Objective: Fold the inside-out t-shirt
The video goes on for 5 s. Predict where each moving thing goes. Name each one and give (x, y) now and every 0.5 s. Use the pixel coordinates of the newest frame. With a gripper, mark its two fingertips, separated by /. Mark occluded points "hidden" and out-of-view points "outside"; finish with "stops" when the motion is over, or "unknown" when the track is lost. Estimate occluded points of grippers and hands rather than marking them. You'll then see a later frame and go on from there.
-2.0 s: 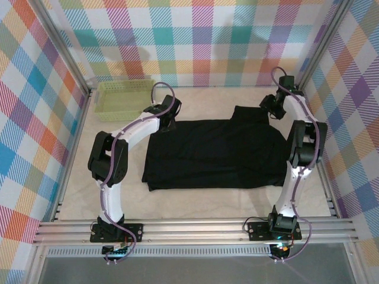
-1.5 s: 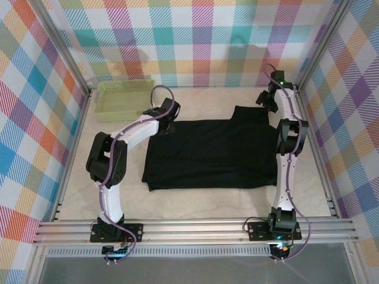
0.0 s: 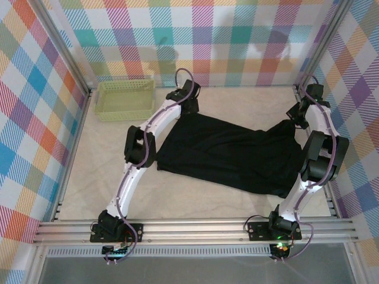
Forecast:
black t-shirt: (236, 154) (236, 154) (236, 154) (221, 139) (220, 145) (217, 153) stops
robot's left gripper: (179, 109)/(192, 107) (183, 111)/(191, 110) (183, 110)/(183, 110) (158, 101)/(158, 101) (151, 118)/(152, 118) (148, 130)/(148, 130) (143, 142)/(149, 140) (155, 130)/(166, 127) (141, 136)/(156, 131) (147, 139)/(158, 135) (154, 135)/(155, 134)
robot's right gripper: (295, 119)/(295, 119) (292, 117)/(292, 118) (287, 117)/(288, 118) (283, 90)/(283, 91) (272, 108)/(273, 109) (275, 148)/(276, 148) (268, 165)/(276, 173) (265, 148)/(274, 156) (273, 149)/(284, 157) (271, 147)/(278, 154) (280, 141)/(280, 142)

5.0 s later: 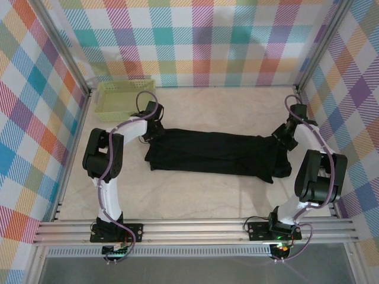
black t-shirt: (219, 154) (221, 146) (221, 146) (221, 146) (220, 146) (220, 146) (219, 145) (219, 144) (219, 143) (219, 140) (218, 140)
robot's left gripper: (154, 134)/(155, 134) (156, 120)/(160, 119) (153, 126)/(162, 123) (153, 129)/(158, 127) (156, 126)/(157, 126) (156, 118)/(157, 118) (156, 121)/(157, 121) (156, 120)/(157, 120) (154, 119)/(154, 119) (150, 122)/(160, 118) (160, 119)/(175, 116)
robot's right gripper: (280, 141)/(280, 141) (282, 133)/(286, 138) (281, 134)/(289, 143) (283, 137)/(287, 140) (286, 136)/(286, 136) (286, 130)/(290, 134) (280, 135)/(287, 142) (282, 140)/(283, 141) (287, 125)/(287, 126) (282, 122)/(289, 131) (274, 126)/(288, 140)

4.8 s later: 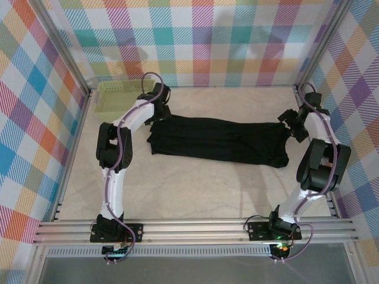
black t-shirt: (219, 140) (218, 140) (218, 142) (221, 147) (232, 151) (218, 154) (205, 156) (203, 156) (203, 156) (202, 156) (203, 161)
robot's left gripper: (151, 120)/(165, 116) (161, 130)/(176, 126) (159, 138)/(174, 135) (162, 148)/(178, 145) (165, 149)/(182, 145) (166, 161)/(172, 159) (169, 160)/(172, 159) (165, 164)/(173, 161) (169, 152)/(182, 150) (182, 158)/(188, 157) (174, 152)/(178, 151)
robot's right gripper: (281, 121)/(294, 135) (269, 139)/(285, 151) (267, 138)/(276, 144) (276, 142)/(277, 142) (277, 124)/(278, 124) (218, 130)/(219, 130) (188, 139)/(189, 140) (173, 139)/(185, 141) (214, 125)/(228, 127) (215, 139)/(222, 140) (235, 174)/(239, 175)

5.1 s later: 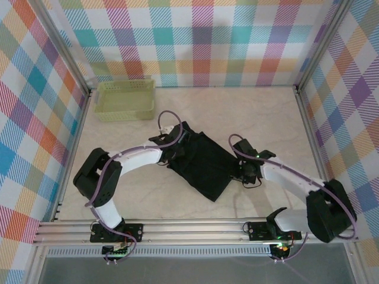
black t-shirt: (203, 162) (203, 162) (200, 163) (205, 167) (205, 167) (207, 164) (209, 161) (211, 159) (213, 157) stops
robot's left gripper: (170, 148)/(175, 147) (196, 152)/(204, 152) (160, 152)/(169, 148) (162, 160)/(173, 155) (169, 164)/(180, 159) (176, 159)/(179, 158) (181, 152)/(182, 152) (182, 97)/(183, 97) (188, 162)/(189, 162) (185, 160)/(192, 159) (157, 145)/(172, 140)
robot's right gripper: (233, 176)/(239, 178) (221, 144)/(228, 146) (227, 162)/(233, 164) (222, 148)/(235, 152) (210, 147)/(225, 147) (213, 148)/(216, 148) (224, 144)/(224, 144) (231, 96)/(231, 96) (234, 156)/(234, 157) (238, 161)/(246, 166) (209, 149)/(225, 151)

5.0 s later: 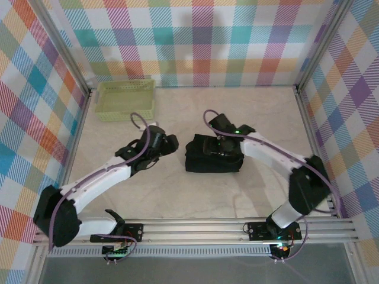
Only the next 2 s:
black t-shirt: (214, 154) (236, 135) (256, 112) stops
robot's left gripper: (158, 146)/(173, 140) (134, 150)/(151, 142) (114, 153)/(134, 143) (113, 146)/(134, 142) (121, 146)/(141, 144)
robot's right gripper: (209, 149)/(225, 150) (233, 137)/(248, 140) (254, 113)/(270, 112) (258, 126)/(279, 129) (248, 140)/(268, 140)

